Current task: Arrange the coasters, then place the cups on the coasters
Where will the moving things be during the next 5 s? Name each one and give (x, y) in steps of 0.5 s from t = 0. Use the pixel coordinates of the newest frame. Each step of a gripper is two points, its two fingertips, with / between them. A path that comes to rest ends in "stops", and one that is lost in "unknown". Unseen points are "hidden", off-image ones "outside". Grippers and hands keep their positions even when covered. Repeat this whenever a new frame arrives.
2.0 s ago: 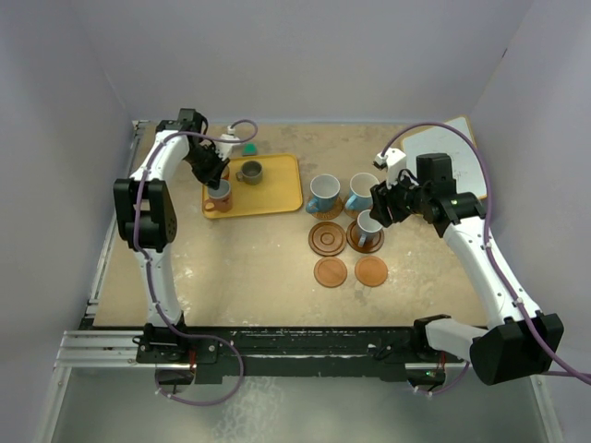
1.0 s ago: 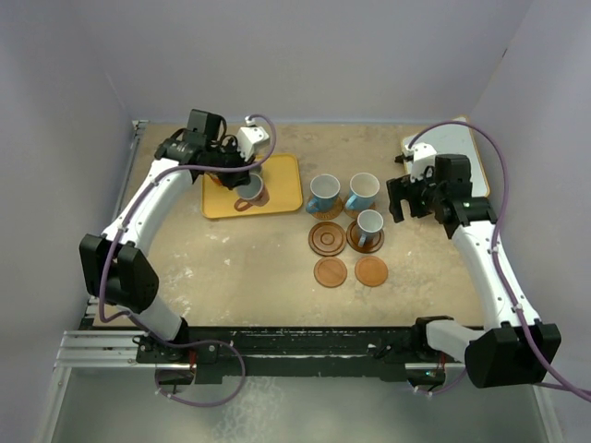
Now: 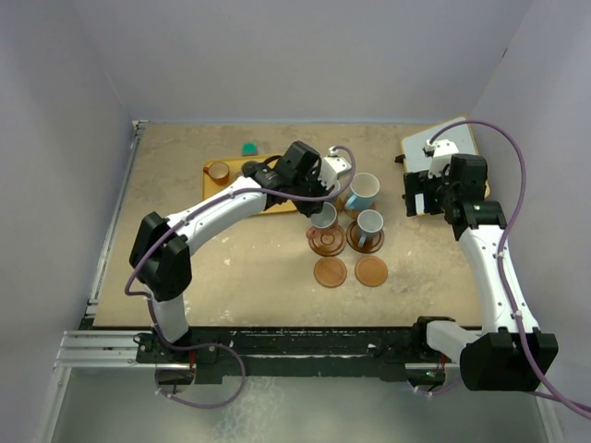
pink mug with pale interior: (322, 220) (327, 224) (325, 230) stops
robot's left gripper: (320, 209)/(321, 210) (325, 213)/(326, 215) (323, 221)/(324, 222) (323, 222)/(324, 223) (323, 222)/(324, 223) (324, 221)/(325, 223) (324, 221)/(327, 224) (325, 215)/(328, 220) (310, 182)/(317, 193) (251, 150)/(261, 158) (240, 156)/(249, 162)

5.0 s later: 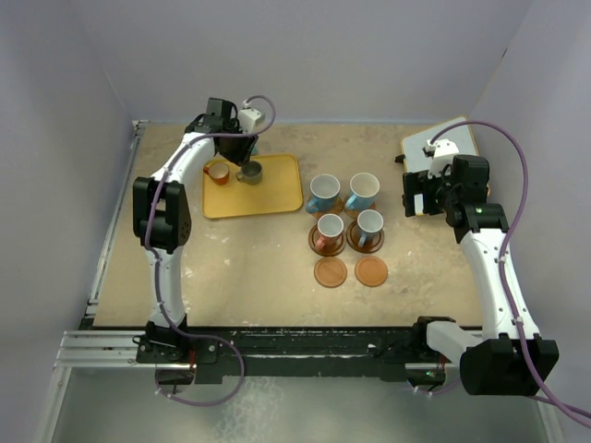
small grey cup: (250, 172) (250, 172) (250, 172) (250, 172) (248, 171) (258, 170) (302, 211) (348, 260) (372, 276) (373, 269) (370, 264)
robot's left gripper: (240, 156)/(249, 162) (245, 160)/(252, 166) (248, 167)/(250, 169) (248, 167)/(250, 169) (243, 165)/(244, 166) (254, 163)/(255, 164) (302, 201)/(304, 203) (348, 249)/(349, 252) (369, 265)/(371, 267) (371, 259)/(373, 261) (365, 254)/(367, 256)
robot's right gripper: (405, 201)/(439, 193) (405, 201)/(439, 193) (404, 201)/(439, 193) (404, 201)/(438, 193) (404, 202)/(438, 194) (404, 202)/(438, 194) (410, 201)/(445, 194) (415, 201)/(451, 196) stops

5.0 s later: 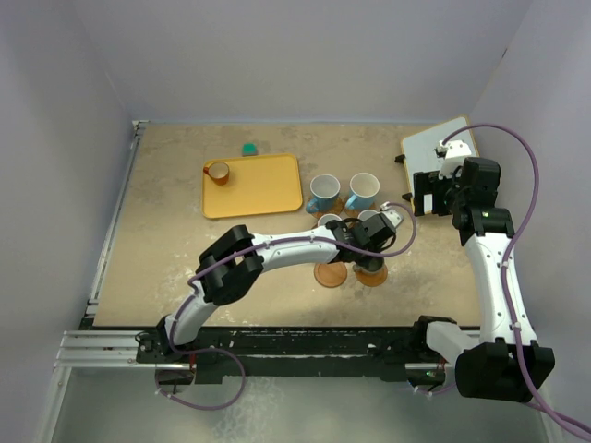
robot's left gripper: (364, 254)/(366, 256) (366, 258)/(368, 259) (367, 259)/(368, 261) (367, 259)/(371, 262) (364, 258)/(375, 268) (367, 246)/(384, 262) (359, 215)/(374, 233) (306, 160)/(326, 179) (218, 126)/(245, 138) (202, 143)/(222, 152) (207, 151)/(222, 160)

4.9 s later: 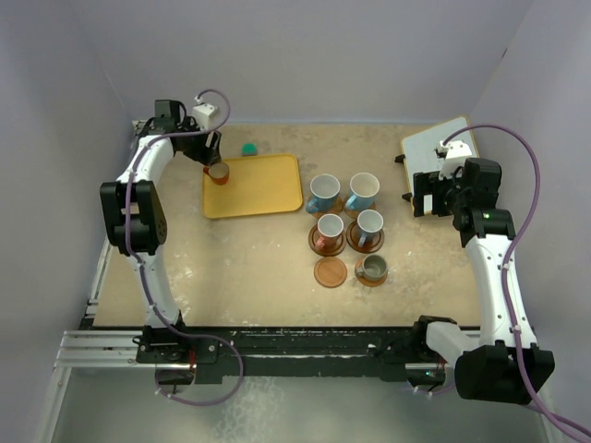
small orange cup: (218, 173) (218, 173) (219, 176) (219, 178) (219, 179) (219, 179) (219, 178) (224, 178) (239, 181) (265, 203) (308, 250)
robot's left gripper: (205, 151)/(221, 160) (212, 163)/(224, 170) (211, 172)/(224, 179) (211, 172)/(223, 179) (217, 171)/(227, 178) (219, 166)/(226, 173) (220, 173)/(223, 176) (224, 173)/(225, 175) (238, 173)/(239, 175) (261, 194)/(262, 195) (309, 243)/(310, 245)

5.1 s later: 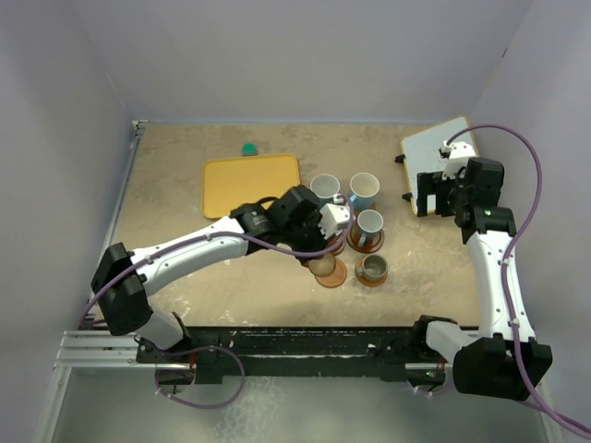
small orange cup: (320, 264) (339, 273) (334, 271) (331, 267) stops
robot's left gripper: (321, 254)/(322, 256) (336, 266)/(338, 268) (329, 264)/(331, 266) (326, 259)/(328, 260) (326, 259)/(328, 260) (326, 260)/(328, 262) (325, 261)/(328, 263) (325, 258)/(331, 263) (323, 234)/(332, 244) (273, 180)/(288, 189) (199, 158)/(220, 162)

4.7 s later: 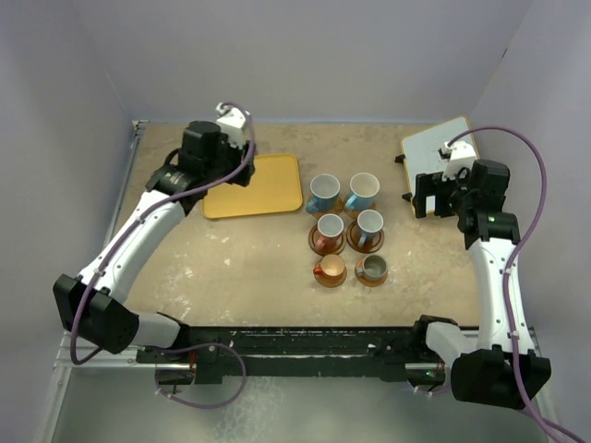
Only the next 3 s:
robot's left gripper: (235, 162)/(254, 169) (180, 158)/(208, 162) (167, 154)/(199, 160) (164, 157)/(198, 163) (160, 164)/(195, 169) stops
robot's right gripper: (414, 200)/(449, 193) (410, 201)/(445, 193) (417, 189)/(454, 181) (414, 183)/(450, 175) (415, 192)/(452, 185) (419, 195)/(457, 188) (420, 201)/(459, 193)

